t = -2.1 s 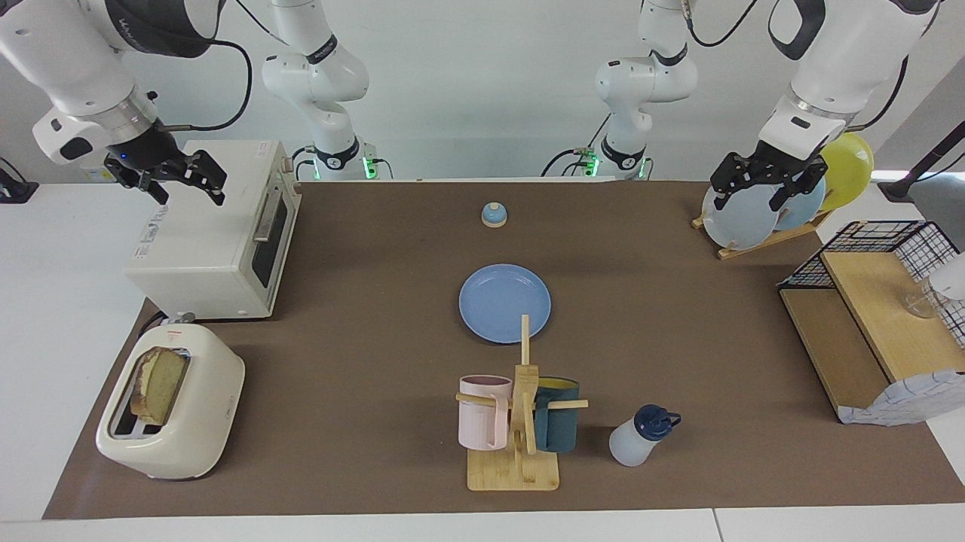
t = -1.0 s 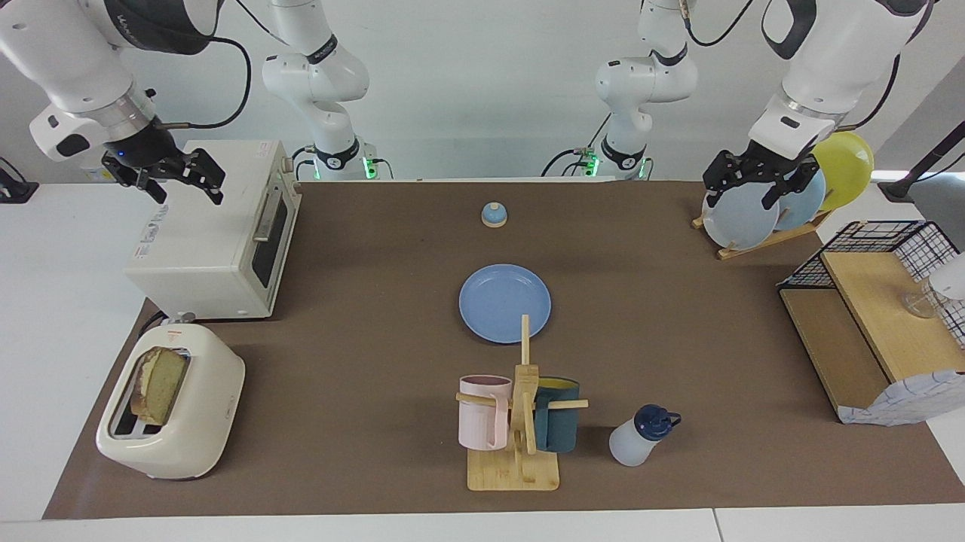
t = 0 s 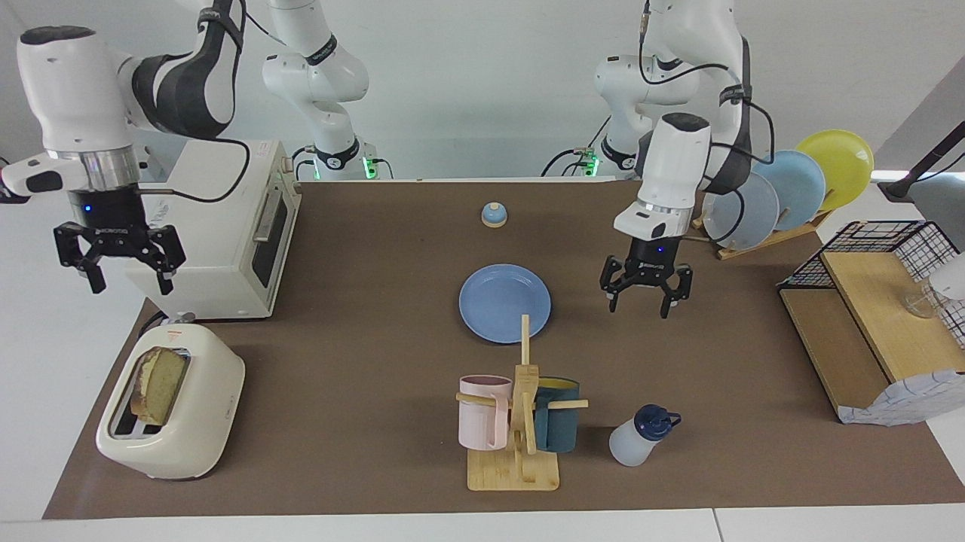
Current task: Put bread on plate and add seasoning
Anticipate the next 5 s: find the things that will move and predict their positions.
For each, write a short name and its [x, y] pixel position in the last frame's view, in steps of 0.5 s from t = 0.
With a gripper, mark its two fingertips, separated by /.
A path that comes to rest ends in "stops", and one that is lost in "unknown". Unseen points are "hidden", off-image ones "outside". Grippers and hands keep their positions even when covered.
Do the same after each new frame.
slice of bread: [158, 388] [158, 388] [155, 390] [166, 345] [254, 301] [396, 283] [490, 303] [521, 294] [508, 298] [493, 304] [492, 305]
seasoning bottle with blue cap: [641, 435] [641, 435] [641, 435] [641, 435] [641, 435] [641, 435] [637, 438] [639, 440] [664, 422] [691, 375] [703, 290]
robot's left gripper: [615, 313]/[662, 318] [597, 359]/[643, 364] [610, 405]/[659, 403] [619, 421]/[667, 419] [613, 426]/[662, 425] [608, 443]/[656, 443] [618, 451]/[649, 451] [624, 452]/[651, 452] [645, 442]/[671, 442] [673, 389]/[701, 393] [695, 290]/[723, 301]
robot's right gripper: [102, 293]/[165, 295] [114, 342]/[168, 345] [129, 375]/[151, 376] [131, 342]/[138, 341] [217, 265]/[222, 264] [402, 260]/[407, 260] [482, 299]/[485, 298] [514, 287]/[517, 287] [487, 298]/[490, 298] [465, 301]/[470, 302] [450, 296]/[477, 298]

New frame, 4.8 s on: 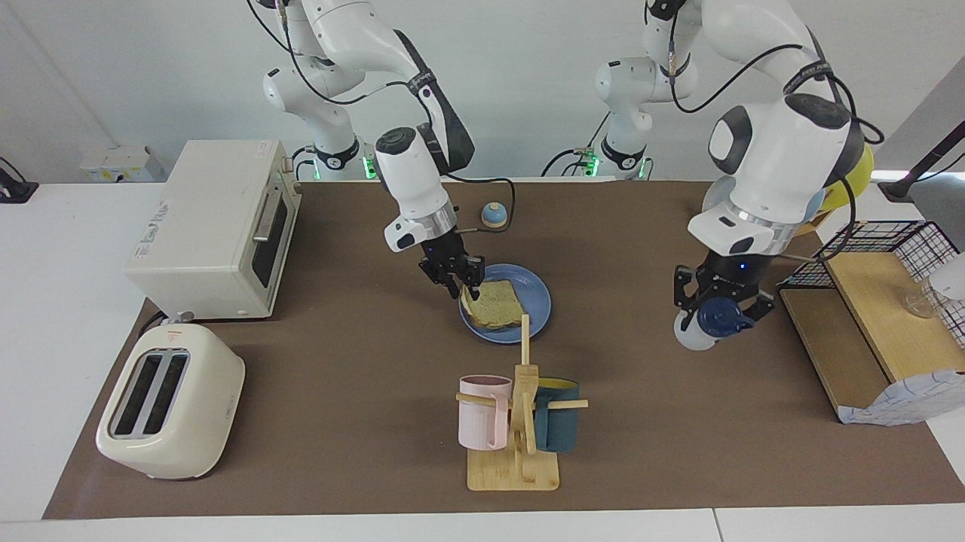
seasoning bottle with blue cap: [707, 324] [694, 233] [663, 194] [626, 180] [615, 176] [611, 175] [611, 175] [610, 174] [609, 173] [608, 174] [597, 195]
robot's left gripper: [688, 333]/[717, 342] [682, 237]/[706, 252] [658, 198]/[673, 214] [618, 184]/[628, 201] [606, 180]/[615, 197] [605, 180]/[614, 196] [605, 180]/[615, 196] [606, 180]/[616, 197] [603, 177]/[613, 194] [603, 178]/[613, 195] [594, 198]/[605, 213]
robot's right gripper: [460, 298]/[475, 299] [438, 284]/[476, 287] [478, 227]/[516, 226] [544, 153]/[577, 145] [573, 140]/[598, 133] [577, 147]/[596, 141] [586, 152]/[601, 147] [592, 149]/[596, 148] [579, 146]/[583, 145] [468, 198]/[504, 195] [261, 211]/[312, 216]

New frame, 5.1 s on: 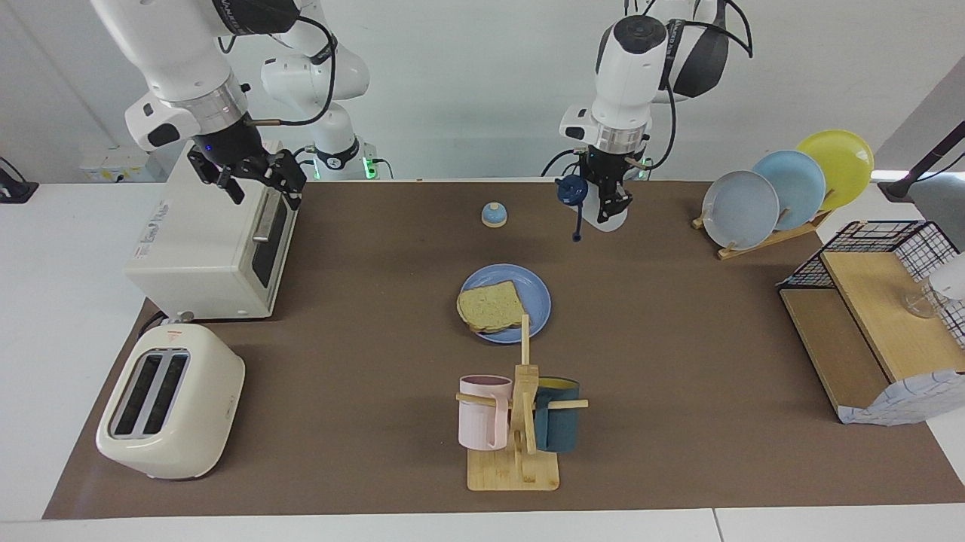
seasoning bottle with blue cap: [593, 203] [576, 240] [562, 258] [556, 266] [566, 266] [559, 283] [546, 288] [558, 300] [540, 290] [559, 298] [541, 287]
robot's left gripper: [591, 208]/[603, 223] [579, 243]/[590, 256] [572, 260]/[580, 272] [572, 265]/[578, 276] [587, 266]/[586, 275] [580, 286]/[577, 296] [565, 290]/[560, 298] [584, 305]/[580, 314] [551, 288]/[545, 295] [599, 307]/[597, 316] [562, 291]/[558, 299]
robot's right gripper: [241, 200]/[294, 206] [221, 197]/[271, 202] [203, 197]/[253, 204] [197, 200]/[245, 207] stops

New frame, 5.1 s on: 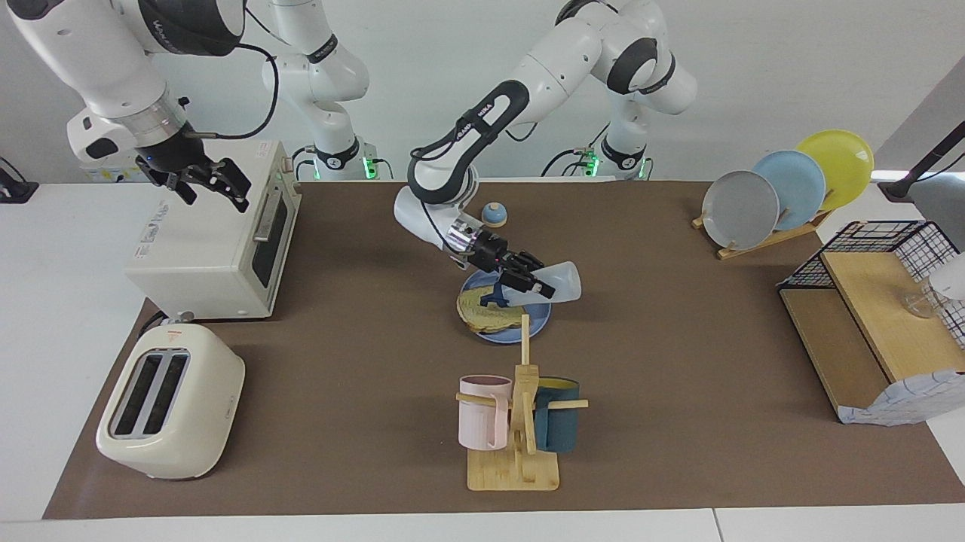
seasoning bottle with blue cap: [538, 286] [584, 273] [665, 314] [698, 379] [682, 417] [670, 426] [662, 427] [654, 425] stops
robot's left gripper: [559, 287]/[555, 295] [598, 277]/[611, 283] [657, 326]/[686, 332] [683, 393]/[712, 396] [664, 428]/[690, 432] [653, 438]/[678, 442] [646, 439]/[670, 443] [637, 434]/[659, 439] [634, 432]/[662, 438] [630, 425]/[671, 434] [637, 390]/[680, 398]

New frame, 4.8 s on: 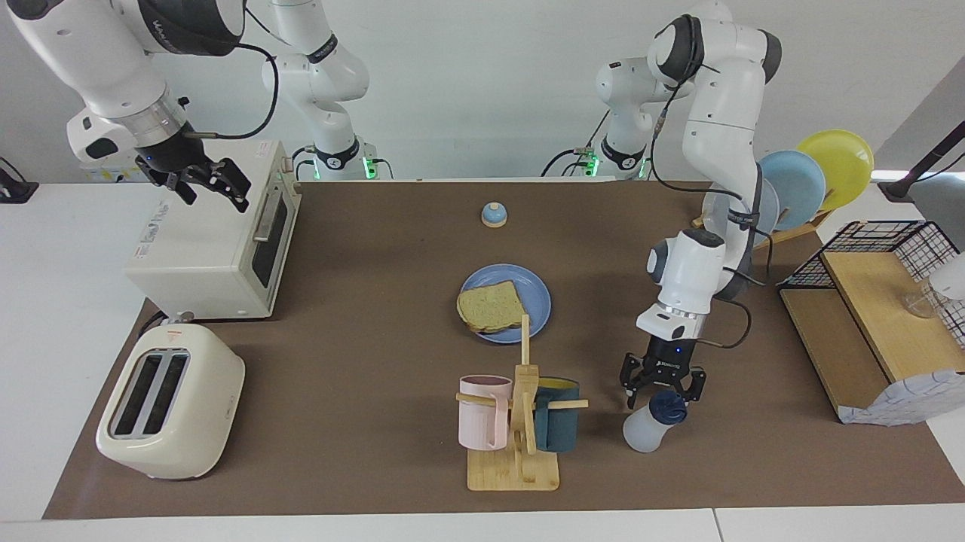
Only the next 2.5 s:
robot's left gripper: [635, 409]/[676, 418] [640, 349]/[686, 357] [656, 252]/[706, 256] [706, 192]/[762, 194] [734, 181]/[790, 180] [742, 188]/[796, 187]

